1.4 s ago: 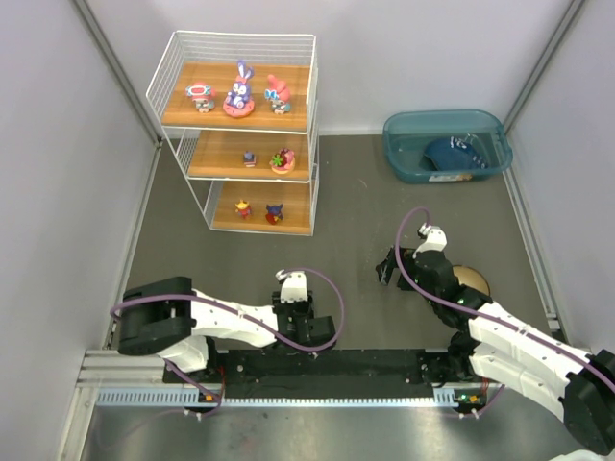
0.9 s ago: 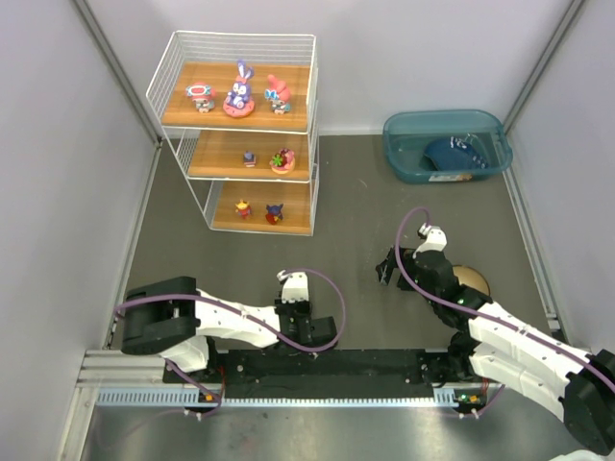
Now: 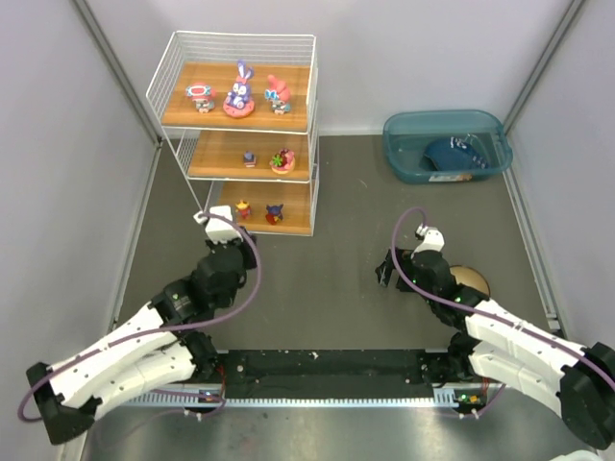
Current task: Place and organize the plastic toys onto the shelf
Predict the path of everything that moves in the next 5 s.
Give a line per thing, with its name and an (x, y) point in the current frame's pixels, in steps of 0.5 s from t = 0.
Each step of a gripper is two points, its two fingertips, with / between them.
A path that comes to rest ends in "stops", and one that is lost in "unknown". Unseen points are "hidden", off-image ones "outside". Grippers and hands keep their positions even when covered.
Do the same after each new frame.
robot's left gripper: (248, 236)/(255, 236) (226, 174)/(233, 174) (219, 156)/(225, 156) (220, 155)/(226, 154) (218, 153)/(224, 153) (218, 159)/(225, 159) (217, 160)/(223, 160) (213, 160)/(227, 160) (194, 155)/(219, 155) (200, 212)/(232, 208) (206, 240)/(235, 232)
robot's right gripper: (377, 269)/(407, 271) (377, 268)/(407, 270) (379, 268)/(409, 269) (379, 269)/(409, 271) (379, 269)/(409, 271) (379, 269)/(409, 271) (379, 269)/(409, 271) (379, 269)/(409, 271) (379, 269)/(409, 270) (383, 262)/(415, 264) (393, 256)/(425, 260)

